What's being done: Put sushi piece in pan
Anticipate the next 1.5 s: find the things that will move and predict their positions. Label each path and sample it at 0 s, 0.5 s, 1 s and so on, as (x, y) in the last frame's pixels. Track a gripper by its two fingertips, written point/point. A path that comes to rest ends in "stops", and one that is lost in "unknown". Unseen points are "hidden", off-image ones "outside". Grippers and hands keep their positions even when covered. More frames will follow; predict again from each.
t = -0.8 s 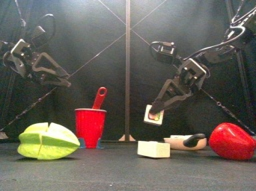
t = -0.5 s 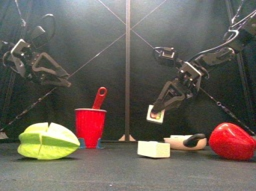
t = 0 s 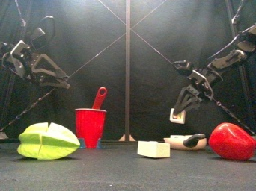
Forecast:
robot's right gripper: (174, 108)/(177, 112) (185, 109)/(189, 113) (184, 109)/(190, 115) (183, 111)/(190, 118)

